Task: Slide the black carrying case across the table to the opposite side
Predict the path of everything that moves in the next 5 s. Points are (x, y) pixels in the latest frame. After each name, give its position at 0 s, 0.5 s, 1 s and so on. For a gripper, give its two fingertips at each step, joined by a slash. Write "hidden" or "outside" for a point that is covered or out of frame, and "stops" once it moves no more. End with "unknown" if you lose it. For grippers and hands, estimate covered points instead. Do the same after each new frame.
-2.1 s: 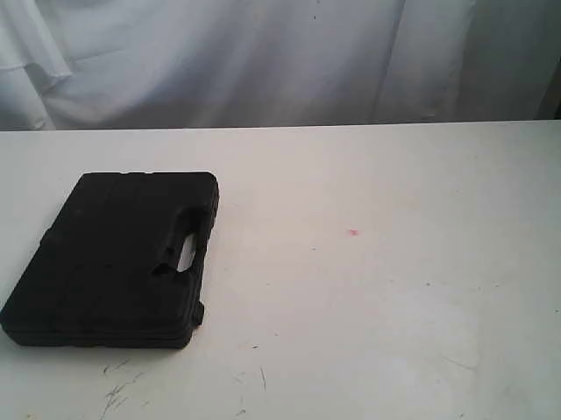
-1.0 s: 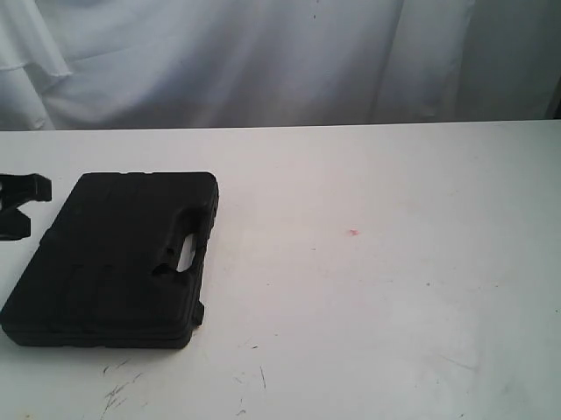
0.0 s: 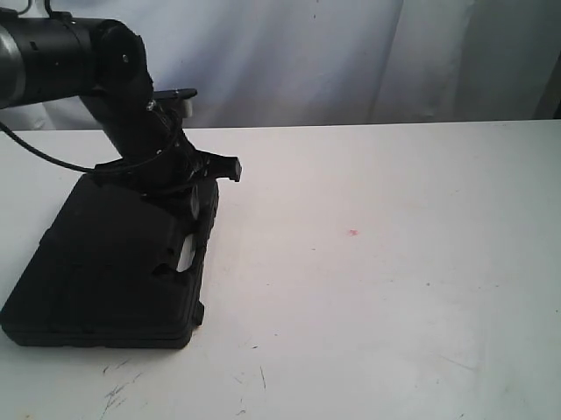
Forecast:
black carrying case: (115, 261) (115, 261) (115, 261) (115, 261) (154, 261) (202, 261) (251, 262) (265, 255) stops
robot's left gripper: (191, 216)/(200, 215) (200, 221)/(225, 219) (191, 229)/(216, 228) (203, 245)/(214, 244) (225, 244)/(235, 243) (282, 245)/(293, 244) (333, 242)/(344, 239) (345, 233)/(356, 230) (332, 168)/(358, 164) (285, 139)/(285, 139) (235, 167)/(235, 167)

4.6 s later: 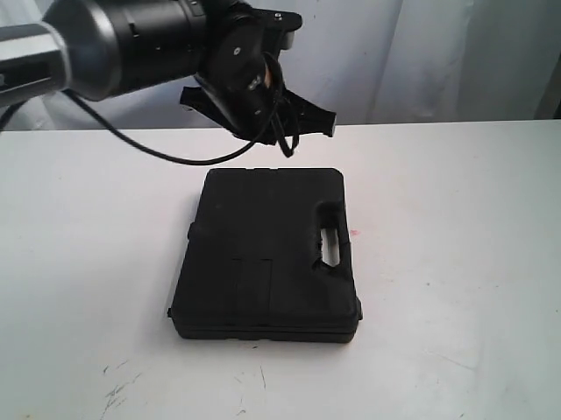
robot's left gripper: (277, 140)/(277, 140) (221, 177)/(221, 177) (164, 193)/(164, 193) (114, 214)/(114, 214) outside outside outside outside outside outside outside

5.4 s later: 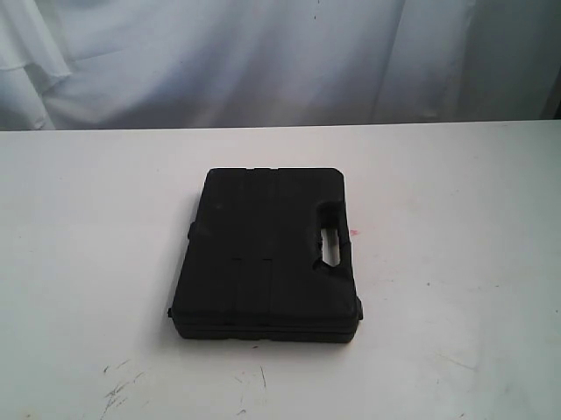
robot's right gripper: outside outside outside outside outside outside outside (508, 174)/(508, 174) (387, 189)/(401, 191) (334, 208)/(362, 210) (335, 219)/(362, 220)

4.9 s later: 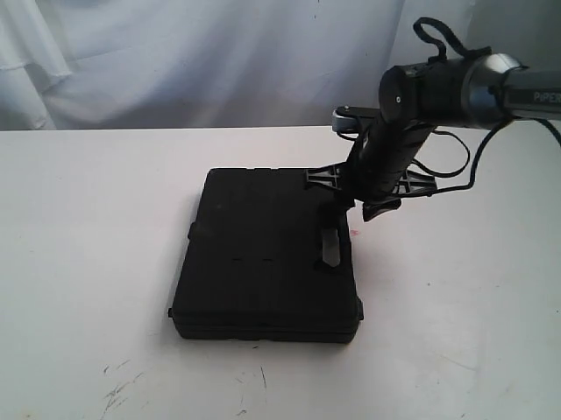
black carrying case: (266, 255) (266, 255) (270, 256) (302, 261) (342, 258) (383, 255) (408, 253) stops
robot's right gripper: (337, 215)/(364, 216) (335, 230)/(357, 231) (339, 232)/(351, 232) (370, 238)/(383, 238) (435, 232)/(448, 231) (459, 230)/(472, 229) (458, 230)/(470, 229) (464, 172)/(498, 173) (514, 113)/(514, 113) outside outside

